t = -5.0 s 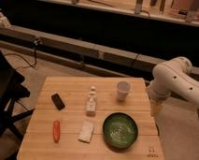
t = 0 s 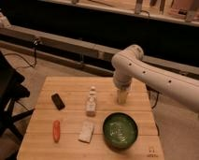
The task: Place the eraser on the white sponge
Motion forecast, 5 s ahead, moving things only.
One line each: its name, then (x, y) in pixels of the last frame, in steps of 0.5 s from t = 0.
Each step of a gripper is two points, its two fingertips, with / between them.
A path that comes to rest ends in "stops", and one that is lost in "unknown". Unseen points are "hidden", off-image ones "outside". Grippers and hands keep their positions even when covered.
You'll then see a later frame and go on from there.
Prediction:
robot's right gripper: (122, 103)/(116, 83) (118, 101)/(112, 82) (114, 100)/(108, 81) (108, 99)/(102, 80) (103, 98)/(96, 79) (100, 97)/(93, 78) (94, 96)/(87, 78) (87, 95)/(81, 78) (82, 95)/(76, 77) (78, 94)/(73, 77) (72, 94)/(68, 77)

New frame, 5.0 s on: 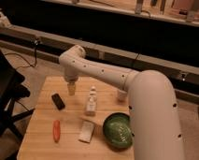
robot's right gripper: (72, 94)/(68, 77) (70, 95)/(67, 78) (64, 95)/(57, 79) (63, 97)/(50, 84) (67, 99)/(52, 88) (65, 100)/(51, 88) (68, 100)/(52, 90) (68, 101)/(52, 91) (67, 101)/(53, 91) (68, 101)/(53, 91) (68, 101)/(53, 93)

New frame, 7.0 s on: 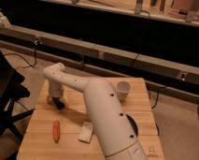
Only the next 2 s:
black eraser: (58, 101) (57, 99) (58, 100) (58, 99) (59, 97)
robot's right gripper: (66, 107)/(50, 102) (62, 105)/(54, 102) (60, 104)/(58, 103) (60, 103)/(58, 102) (60, 102)/(58, 101)

